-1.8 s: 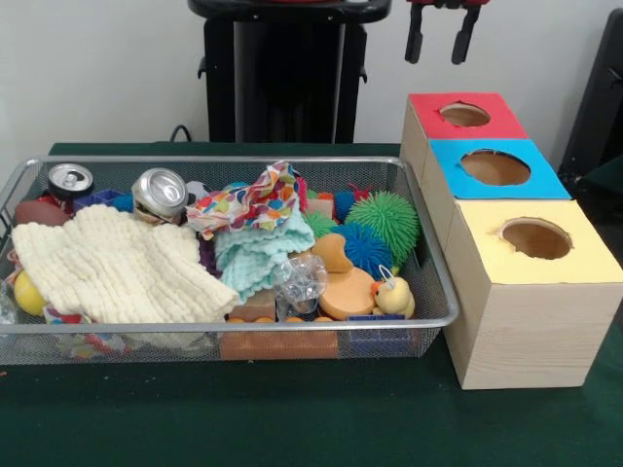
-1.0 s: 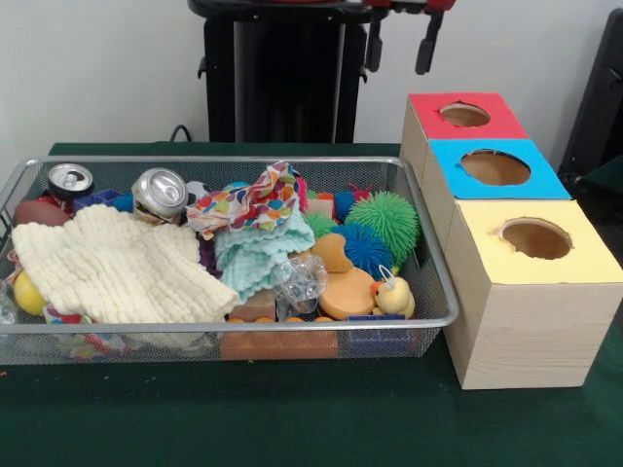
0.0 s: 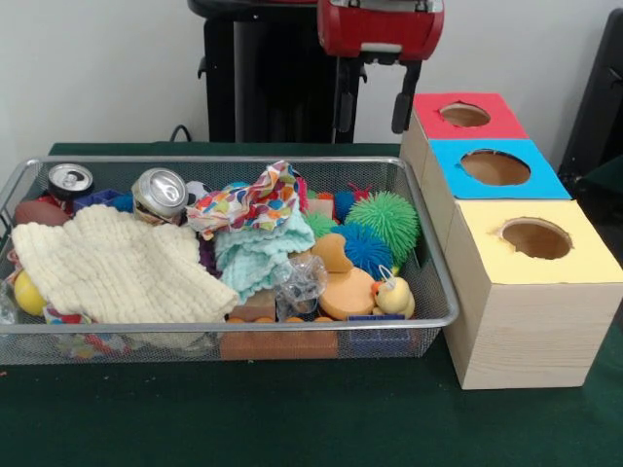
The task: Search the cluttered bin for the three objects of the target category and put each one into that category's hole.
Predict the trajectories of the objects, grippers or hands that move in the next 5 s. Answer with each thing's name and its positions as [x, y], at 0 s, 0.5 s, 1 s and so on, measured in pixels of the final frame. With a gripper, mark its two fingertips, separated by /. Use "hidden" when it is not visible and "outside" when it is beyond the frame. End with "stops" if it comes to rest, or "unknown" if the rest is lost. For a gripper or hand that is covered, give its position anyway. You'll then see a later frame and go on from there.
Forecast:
robot gripper: [343, 130]/[399, 132] [378, 177]/[438, 176] [397, 229]/[460, 224] [317, 220]/[385, 217] [231, 195]/[303, 193] [191, 200]/[262, 195] [217, 209]/[284, 208] [268, 222]/[332, 219] [300, 246]/[363, 240] [314, 270]/[376, 263] [305, 272]/[367, 265]

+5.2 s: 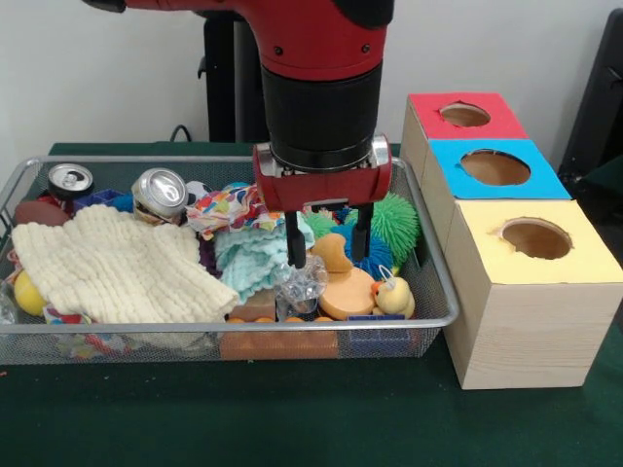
robot gripper: [297, 267]/[360, 260] [265, 254]/[330, 249] [217, 257]/[284, 254] [220, 261]/[284, 257] [243, 254]/[302, 250] [257, 260]/[313, 255] [269, 272]/[324, 266] [290, 272]/[344, 266] [309, 277]/[361, 269] [317, 281]/[368, 273] [310, 286]/[362, 278]

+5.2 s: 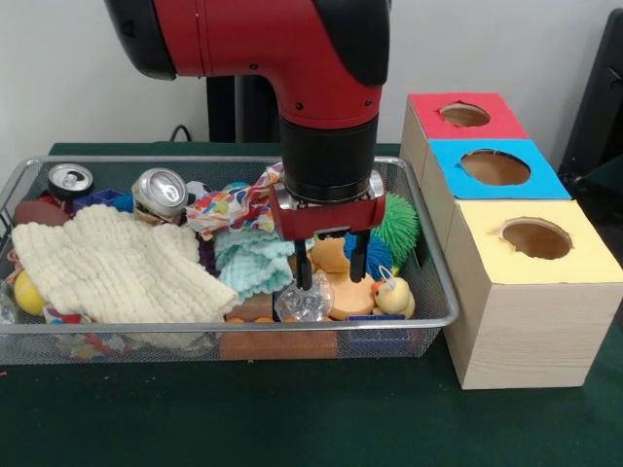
crushed clear plastic bottle: [304, 296] [304, 296] [304, 296] [304, 296] [304, 296] [304, 297] [303, 297] [296, 297] [294, 297] [296, 280] [296, 225]
mint green cloth: [260, 252] [260, 252] [260, 252] [260, 252] [260, 252] [259, 253] [255, 255] [249, 257] [247, 258] [248, 253] [252, 254]
orange toy brick: [278, 340] [278, 340] [278, 340] [278, 340] [278, 340] [278, 340] [273, 340] [265, 340] stops
robot gripper: [305, 289]/[357, 281] [286, 295]/[340, 288] [287, 294]/[323, 290] [288, 294]/[303, 293] [276, 294]/[314, 291] [271, 298]/[325, 293] [279, 303]/[332, 298] [288, 304]/[328, 300] [296, 303]/[318, 302] [300, 282]/[322, 280] [305, 223]/[328, 221]

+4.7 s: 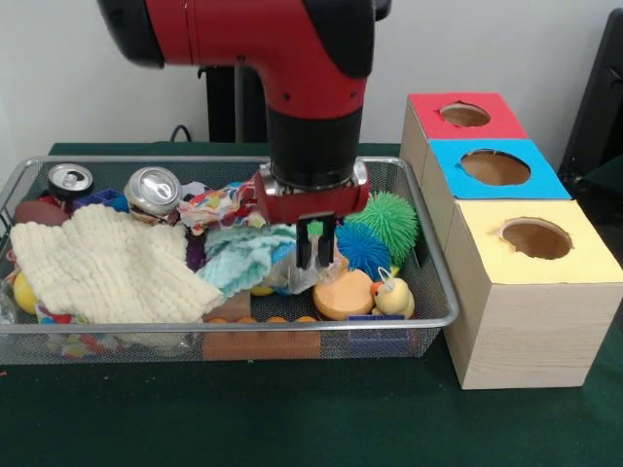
crushed clear plastic bottle: [297, 269] [296, 197] [316, 151] [352, 121] [397, 94] [416, 94] [417, 94] [420, 78] [414, 14] [424, 7] [434, 26]
robot gripper: [303, 268]/[325, 266] [307, 193]/[330, 192] [329, 145]/[352, 144] [368, 113]/[387, 111] [414, 88]/[431, 87] [429, 87]/[447, 87] [430, 89]/[448, 89] [432, 71]/[450, 71] [428, 7]/[448, 8] [437, 3]/[458, 3] [448, 20]/[470, 21]

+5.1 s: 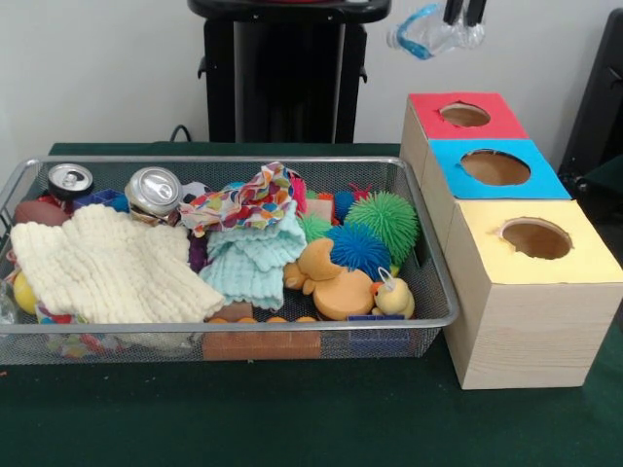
crushed clear plastic bottle: [436, 30] [445, 71] [449, 90] [479, 91] [531, 103] [579, 130] [591, 147] [566, 144] [549, 125] [548, 131] [546, 148]
robot gripper: [450, 23]/[472, 24] [459, 66]/[485, 68] [464, 87]/[491, 89] [495, 89]/[523, 90] [548, 99]/[571, 99] [602, 120]/[608, 119] [608, 137]/[615, 134] [570, 141]/[596, 137] [549, 124]/[578, 119] [549, 130]/[577, 125] [549, 147]/[575, 141]

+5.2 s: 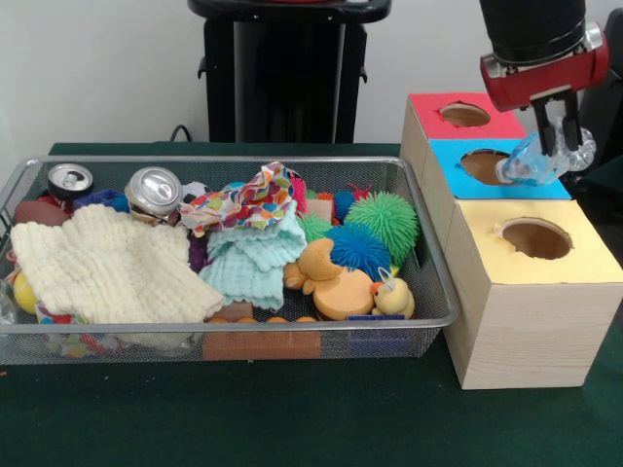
crushed clear plastic bottle: [545, 156] [531, 160] [528, 158] [526, 157] [518, 158] [504, 161] [494, 164] [494, 172] hidden hidden hidden
robot gripper: [549, 155]/[574, 149] [533, 160]/[559, 154] [530, 158]/[555, 152] [528, 158]/[553, 152] [520, 160]/[543, 154] [503, 160]/[526, 154] [486, 162]/[509, 156] [487, 180]/[509, 174] [501, 193]/[523, 186] [495, 196]/[517, 189] [495, 197]/[517, 190]

